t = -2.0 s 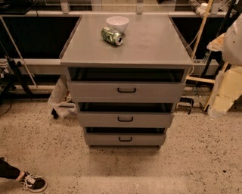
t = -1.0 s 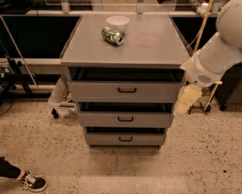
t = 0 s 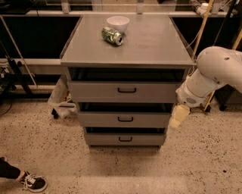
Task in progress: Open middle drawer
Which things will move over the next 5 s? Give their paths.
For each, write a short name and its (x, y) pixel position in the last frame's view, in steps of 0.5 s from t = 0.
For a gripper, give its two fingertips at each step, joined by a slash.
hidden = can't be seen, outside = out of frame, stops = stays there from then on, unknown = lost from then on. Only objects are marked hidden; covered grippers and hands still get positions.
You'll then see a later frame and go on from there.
robot gripper: (172, 128)/(177, 91) (153, 138)/(158, 99) (132, 145)/(136, 107) (129, 142)/(133, 106) (133, 138)/(137, 106) (137, 134)/(141, 105) (137, 134)/(142, 105) (138, 134)/(142, 106) (138, 134)/(143, 106) (141, 135)/(146, 108) (149, 138)/(157, 113)

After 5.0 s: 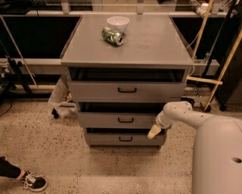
robot gripper: (149, 138)/(157, 113) (147, 138)/(155, 113) (145, 137)/(153, 113) (146, 134)/(153, 114) (148, 128)/(152, 116) (150, 123)/(152, 118) (150, 123)/(152, 118) (150, 123)/(152, 119) (150, 123)/(152, 119) (151, 124)/(153, 120) (151, 126)/(153, 122)

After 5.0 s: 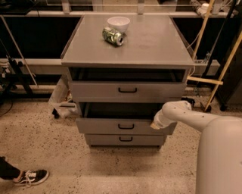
gray drawer with black handle: (126, 118) (126, 119) (126, 120) (126, 120) (126, 120) (126, 121) (126, 121) (126, 122) (126, 122) stops
robot gripper: (151, 126)/(153, 122) (151, 128)/(153, 123) (151, 130)/(154, 124) (151, 131)/(154, 126) (152, 131)/(154, 126) (152, 132)/(154, 127) (152, 133)/(154, 127) (152, 134)/(154, 128) (152, 135)/(154, 129) (152, 138)/(155, 132) (153, 138)/(155, 132)

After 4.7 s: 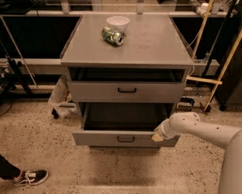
gray drawer with black handle: (126, 124) (126, 124) (126, 125) (126, 126) (126, 127) (126, 128) (126, 128) (126, 129) stops
robot gripper: (152, 138)/(155, 132) (153, 139)/(155, 132) (153, 140)/(155, 134) (153, 143)/(155, 136) (153, 144)/(155, 137) (153, 145)/(156, 138) (154, 146)/(156, 139) (154, 148)/(156, 140) (154, 150)/(157, 141) (154, 151)/(157, 142) (154, 152)/(157, 144)

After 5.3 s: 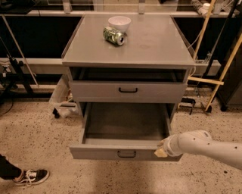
robot gripper: (155, 153)/(158, 145) (154, 153)/(157, 145) (155, 154)/(158, 146) (155, 156)/(158, 148) (155, 157)/(158, 149) (155, 157)/(158, 149) (155, 158)/(158, 150) (155, 159)/(158, 152) (155, 160)/(158, 152) (156, 161)/(159, 153) (156, 163)/(159, 155)

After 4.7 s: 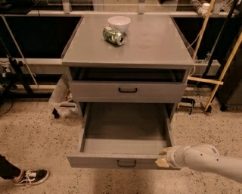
robot gripper: (156, 162)/(159, 154) (156, 163)/(159, 155) (156, 164)/(159, 156) (156, 165)/(159, 157) (156, 165)/(159, 157) (156, 165)/(163, 154) (154, 169)/(171, 149) (153, 173)/(177, 145) (157, 173)/(184, 143) (164, 171)/(196, 140) (168, 166)/(213, 136)

